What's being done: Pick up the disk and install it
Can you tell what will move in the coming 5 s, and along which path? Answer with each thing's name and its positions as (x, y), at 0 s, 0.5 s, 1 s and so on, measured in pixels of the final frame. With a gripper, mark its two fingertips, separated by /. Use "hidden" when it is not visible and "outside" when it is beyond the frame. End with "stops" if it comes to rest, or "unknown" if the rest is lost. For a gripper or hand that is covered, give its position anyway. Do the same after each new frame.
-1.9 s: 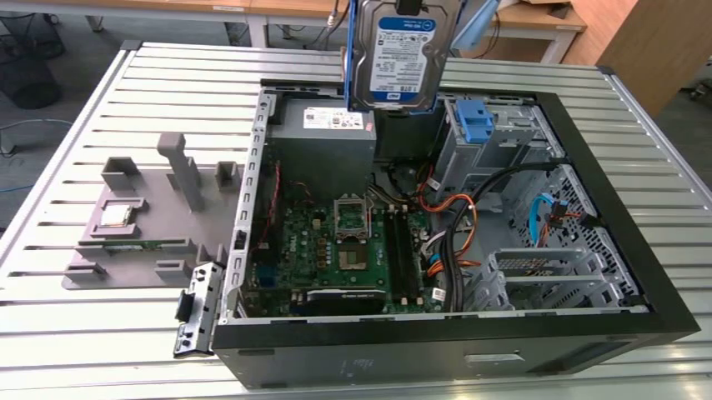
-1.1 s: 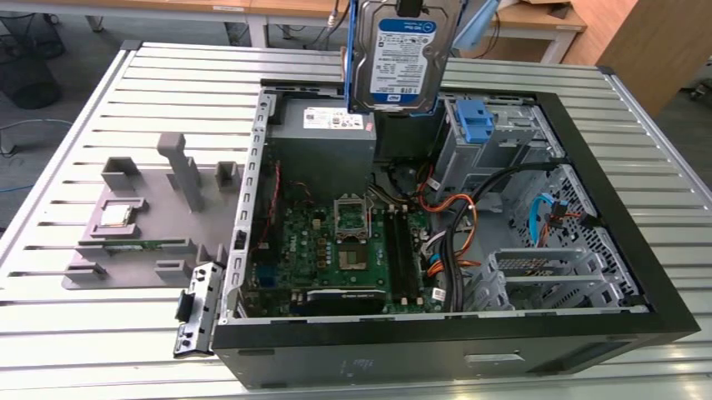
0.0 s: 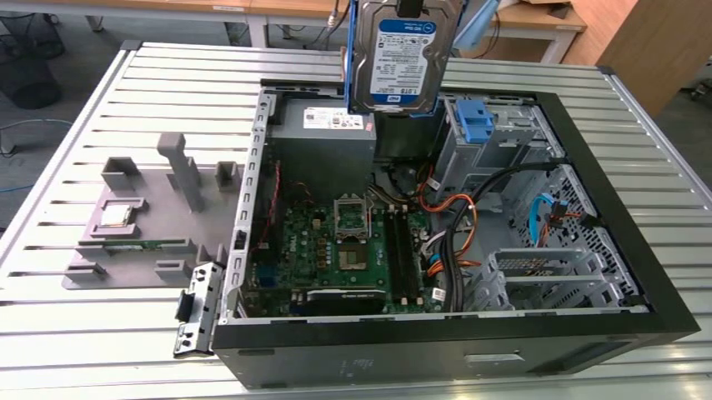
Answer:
hard disk in blue caddy: (402, 51) (402, 52) (402, 52) (403, 54) (403, 57) (404, 60) (405, 62) (406, 64) stops
gripper: (399, 6)/(403, 17) (399, 6)/(403, 17) (400, 6)/(404, 17) (400, 7)/(404, 18) (401, 11)/(405, 23) (403, 15)/(407, 28) (404, 18)/(408, 31) stops

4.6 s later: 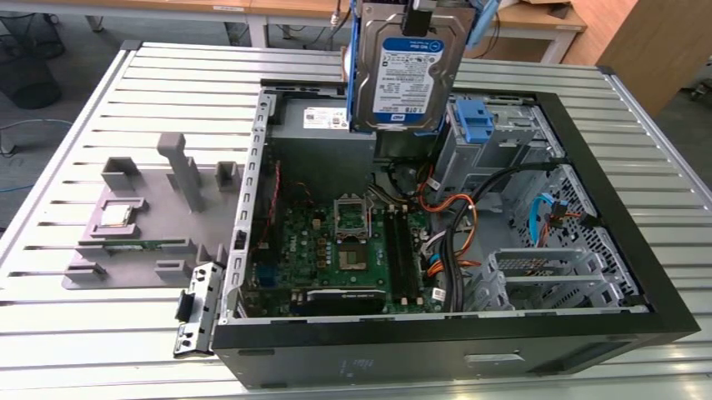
hard disk in blue caddy: (407, 68) (407, 68) (408, 69) (411, 70) (413, 74) (414, 78) (416, 83) (417, 88) (418, 91) (418, 95) (419, 98)
gripper: (405, 22)/(409, 35) (405, 22)/(409, 35) (408, 22)/(412, 36) (410, 23)/(414, 37) (411, 26)/(415, 40) (412, 31)/(417, 45) (413, 35)/(418, 50) (415, 40)/(420, 55) (416, 45)/(422, 61) (418, 51)/(424, 67) (419, 52)/(424, 69)

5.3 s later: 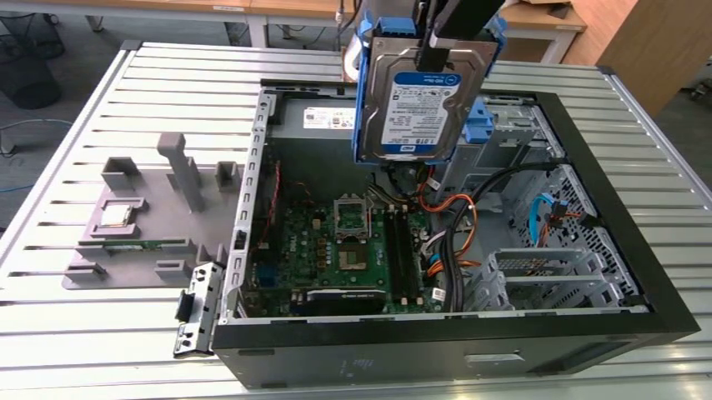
hard disk in blue caddy: (419, 100) (421, 104) (422, 111) (424, 118) (424, 119) (425, 121) (425, 122) (426, 126) (427, 130) (427, 134) (428, 138)
gripper: (419, 51)/(424, 69) (420, 56)/(426, 74) (422, 63)/(428, 82) (424, 68)/(430, 87) (424, 69)/(430, 89) (425, 71)/(431, 91) (425, 71)/(431, 92) (425, 73)/(431, 93) (426, 76)/(432, 96) (427, 80)/(433, 101) (429, 85)/(435, 107)

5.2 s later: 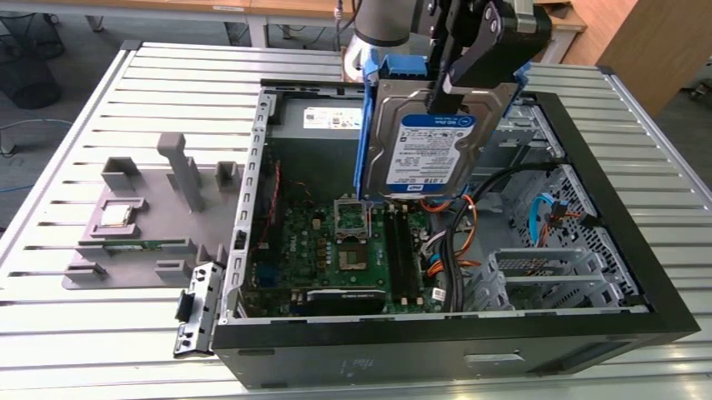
hard disk in blue caddy: (428, 140) (430, 149) (432, 158) (435, 167) (437, 174) (440, 179) (443, 182) (447, 187) (451, 192) (454, 197) (459, 198)
gripper: (429, 88)/(435, 110) (431, 93)/(437, 115) (433, 101)/(440, 125) (437, 111)/(444, 136) (439, 120)/(446, 146) (442, 124)/(448, 150) (446, 126)/(453, 153) (451, 130)/(458, 157) (455, 135)/(462, 163) (459, 141)/(465, 169) (463, 142)/(469, 170)

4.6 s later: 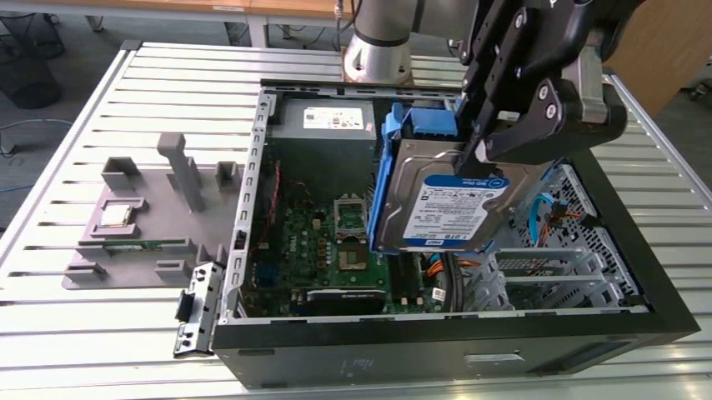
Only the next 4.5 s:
hard disk in blue caddy: (455, 198) (459, 198) (481, 199) (503, 199) (527, 199) (550, 200) (574, 200) (593, 200) (602, 203) (604, 208)
gripper: (459, 141)/(465, 170) (466, 142)/(473, 170) (490, 142)/(498, 171) (515, 143)/(525, 171) (537, 143)/(548, 171) (564, 144)/(576, 172) (592, 145)/(606, 172) (619, 146)/(635, 173) (631, 149)/(646, 176) (628, 155)/(644, 182)

